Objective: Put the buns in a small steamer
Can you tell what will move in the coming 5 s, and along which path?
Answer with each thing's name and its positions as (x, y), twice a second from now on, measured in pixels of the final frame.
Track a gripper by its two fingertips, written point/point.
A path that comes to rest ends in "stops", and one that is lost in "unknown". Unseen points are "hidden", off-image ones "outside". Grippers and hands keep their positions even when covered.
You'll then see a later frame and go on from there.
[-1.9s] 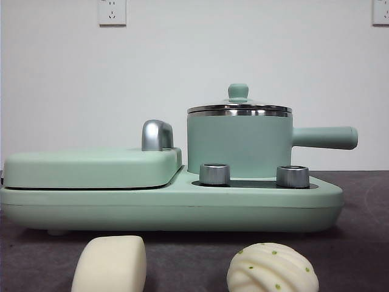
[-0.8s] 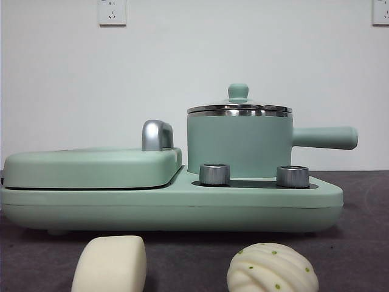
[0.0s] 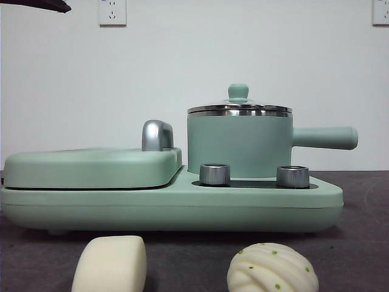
glass lid with green knob: (239, 102) (239, 102) (239, 102) (239, 102) (239, 102) (239, 102) (239, 102) (236, 99) (209, 77) (146, 65) (102, 66)
left gripper: (71, 9)/(76, 0) (74, 14)/(83, 0) (115, 26)/(135, 0) (154, 50)/(188, 15) (191, 81)/(230, 55) (217, 90)/(256, 76) (228, 98)/(253, 92) (225, 94)/(243, 91) (199, 68)/(216, 65) (138, 55)/(154, 53) (95, 56)/(111, 55)
right gripper: outside outside outside outside outside outside outside outside outside (252, 0)/(286, 15) (131, 145)/(214, 162)

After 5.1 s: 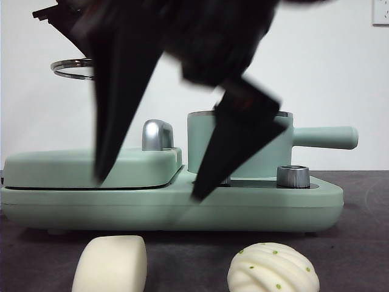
glass lid with green knob: (95, 66) (96, 66) (97, 66) (97, 66) (97, 66) (97, 66) (99, 66) (108, 65) (112, 65) stops
plain rectangular white bun: (110, 268) (110, 243) (168, 123) (221, 94) hidden hidden hidden hidden hidden hidden hidden
twisted bun with green specks: (273, 272) (273, 272) (273, 272) (273, 272) (273, 272) (273, 272) (273, 272) (273, 272) (273, 272) (273, 266) (243, 61)
left gripper: (88, 57)/(105, 56) (89, 58)/(105, 56) (89, 58)/(106, 57) (89, 58)/(106, 57) (89, 58)/(106, 57) (90, 58)/(106, 57) (92, 57)/(109, 56) (100, 56)/(117, 55) (105, 55)/(122, 54) stops
right gripper: (98, 183)/(195, 201) (89, 216)/(156, 222) (151, 117)/(190, 125) (211, 99)/(236, 105) (211, 126)/(243, 131) (198, 71)/(239, 87) outside (239, 184)/(316, 194) (239, 266)/(317, 248) (257, 276)/(291, 258) (230, 58)/(262, 53)

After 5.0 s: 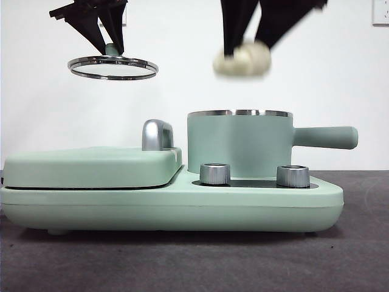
glass lid with green knob: (113, 65) (116, 64) (117, 64) (118, 64) (132, 63) (172, 56) (227, 56) (243, 84) (237, 97) (237, 98) (239, 101)
twisted bun with green specks: (243, 60) (262, 83) hidden hidden hidden hidden hidden hidden hidden hidden hidden
left gripper: (105, 55)/(122, 54) (109, 55)/(125, 54) (109, 55)/(126, 54) (111, 54)/(128, 53) (123, 51)/(141, 51) (161, 42)/(179, 41) (213, 41)/(236, 40) (231, 74)/(250, 71) (225, 88)/(244, 85) (225, 89)/(244, 86) (228, 95)/(247, 93)
right gripper: (229, 57)/(261, 52) (252, 91)/(272, 88) (250, 128)/(269, 128) (249, 101)/(285, 106) (276, 16)/(322, 27) outside outside outside outside outside outside

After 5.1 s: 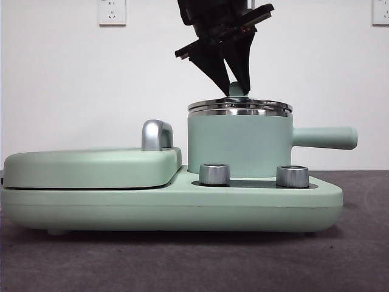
left gripper: (229, 96)/(247, 94) (228, 97)/(248, 94) (175, 16)/(213, 0) outside outside outside outside outside outside outside outside

